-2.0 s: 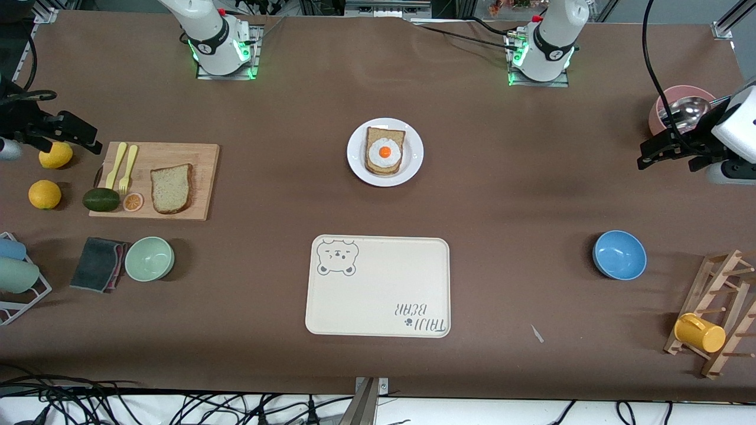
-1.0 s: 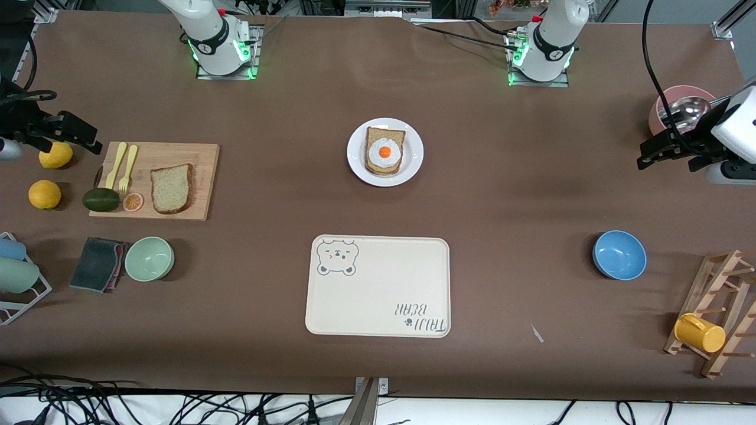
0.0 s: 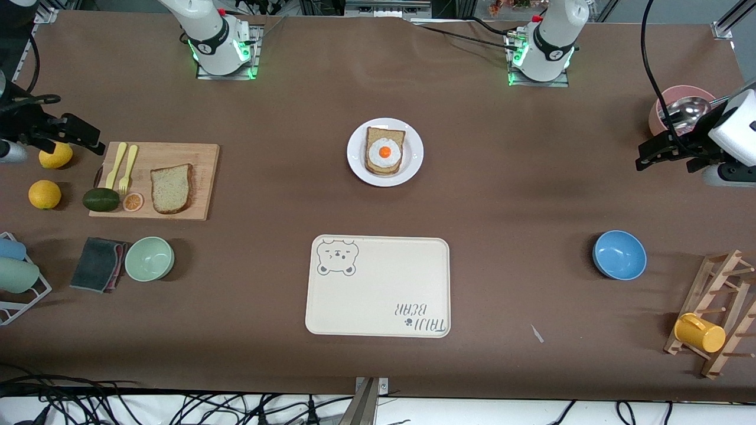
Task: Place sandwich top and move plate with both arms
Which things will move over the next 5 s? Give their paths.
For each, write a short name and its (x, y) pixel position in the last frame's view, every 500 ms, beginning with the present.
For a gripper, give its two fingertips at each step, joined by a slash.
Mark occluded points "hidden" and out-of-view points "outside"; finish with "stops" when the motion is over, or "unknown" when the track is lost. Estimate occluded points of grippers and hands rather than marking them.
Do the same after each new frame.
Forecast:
robot's right gripper: (55, 149)/(100, 150) (105, 176)/(143, 178) (133, 197)/(169, 200) (161, 202)/(188, 206) (170, 202)/(193, 207) (175, 200)/(191, 203) (182, 202)/(184, 202) (183, 202)/(184, 202) (176, 207)/(178, 207) (190, 205)/(191, 206) (238, 191)/(240, 191)

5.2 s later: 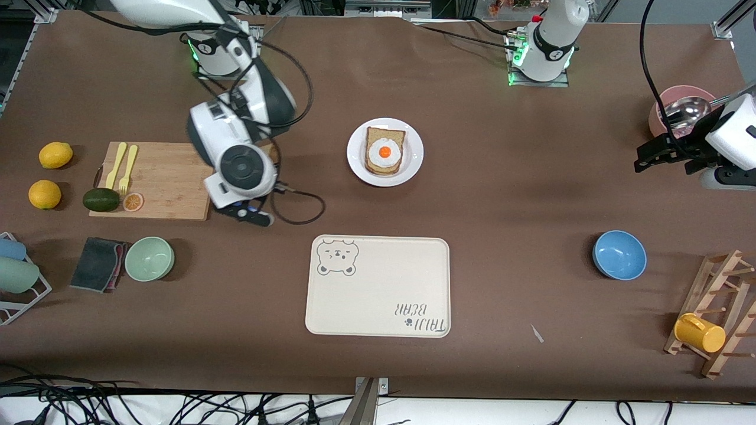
robot's right gripper: (261, 183)/(262, 183) (327, 158)/(328, 159) (370, 149)/(371, 150) (386, 146)/(387, 147) (386, 155)/(389, 157) (376, 157)/(397, 170) (322, 163)/(356, 178) (203, 188)/(246, 193) (103, 201)/(149, 201) (47, 177)/(92, 178) (44, 151)/(91, 149)

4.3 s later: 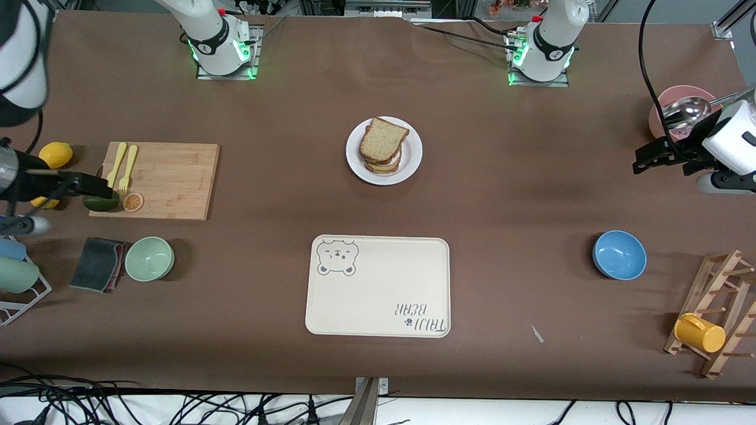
robot's left gripper: (636, 169)/(682, 170) (633, 165)/(679, 167) (615, 168)/(656, 169) (574, 161)/(609, 164) (541, 149)/(569, 161) (507, 151)/(527, 160) (473, 151)/(489, 160) (460, 151)/(472, 162) (438, 147)/(448, 161) (431, 149)/(438, 165) (415, 154)/(424, 169)
robot's right gripper: (62, 193)/(107, 192) (45, 157)/(89, 156) (37, 139)/(86, 137) (35, 136)/(83, 135) (30, 141)/(78, 140) stops

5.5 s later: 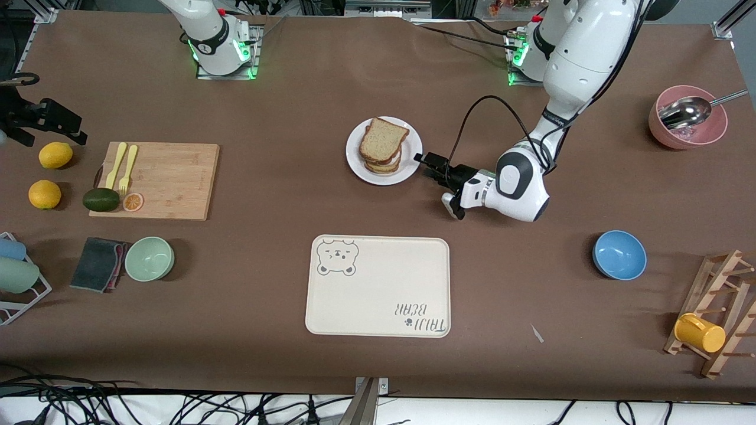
plain bread slice: (384, 141) (384, 141) (384, 141) (384, 141) (384, 141) (382, 142) (379, 147) (379, 158) (380, 171) (381, 184) (376, 207)
white round plate: (384, 151) (384, 151) (384, 151) (384, 151) (384, 151) (384, 151) (384, 152) (385, 163) (386, 176) (387, 189) (383, 211)
bread slice with fried egg: (383, 150) (383, 150) (383, 150) (383, 150) (383, 150) (383, 150) (383, 151) (384, 162) (385, 175) (386, 188) (382, 210)
robot's left gripper: (415, 156)/(423, 170) (412, 157)/(419, 168) (409, 157)/(414, 166) (406, 157)/(413, 166) (406, 159)/(409, 163) (407, 161)/(408, 162) (408, 162)/(408, 163) (413, 166)/(414, 167) (423, 172)/(424, 173) (420, 194)/(420, 194) (408, 219)/(409, 219)

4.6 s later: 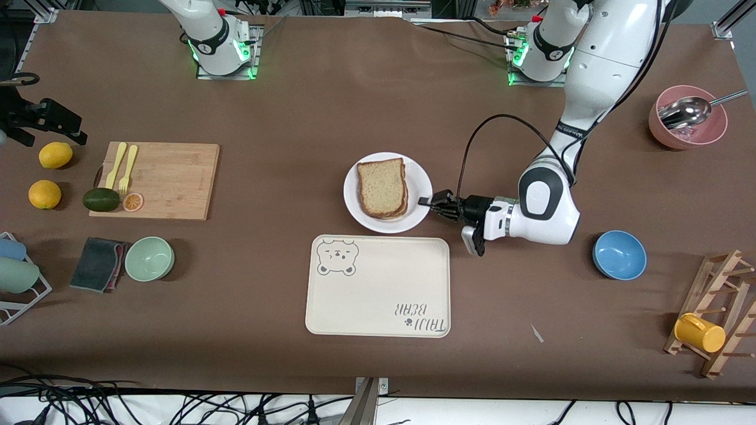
plain bread slice: (382, 187) (375, 213) (368, 239) (361, 265) (358, 269) (357, 271) (356, 274) stops
white round plate: (387, 192) (382, 217) (377, 241) (371, 265) (369, 269) (368, 271) (367, 274) stops
bread slice with fried egg: (386, 191) (380, 215) (375, 240) (369, 264) (366, 268) (365, 270) (364, 273) stops
robot's left gripper: (418, 201)/(419, 201) (407, 225)/(407, 226) (406, 250)/(406, 250) (403, 264)/(404, 264) (399, 266)/(399, 266) (399, 270)/(400, 270) (395, 272)/(396, 273) (395, 275)/(401, 276) (401, 274)/(412, 278) (428, 274)/(447, 284) (474, 250)/(495, 261)

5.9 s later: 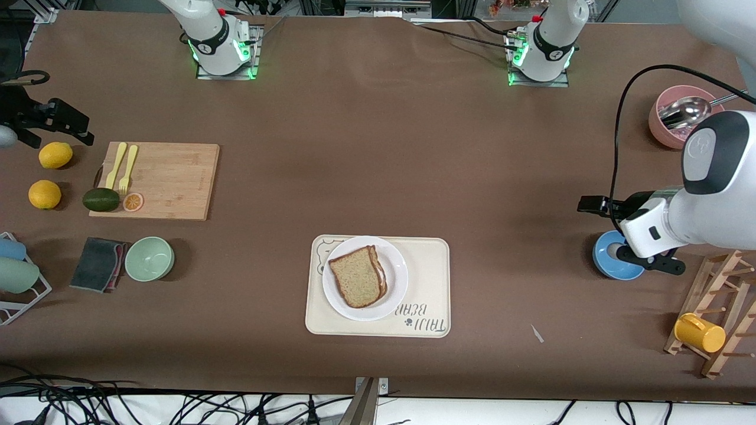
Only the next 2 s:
robot's left gripper: (581, 206)/(619, 216) (610, 187)/(654, 193) (634, 167)/(681, 172) (630, 164)/(675, 168) (638, 160)/(686, 163)

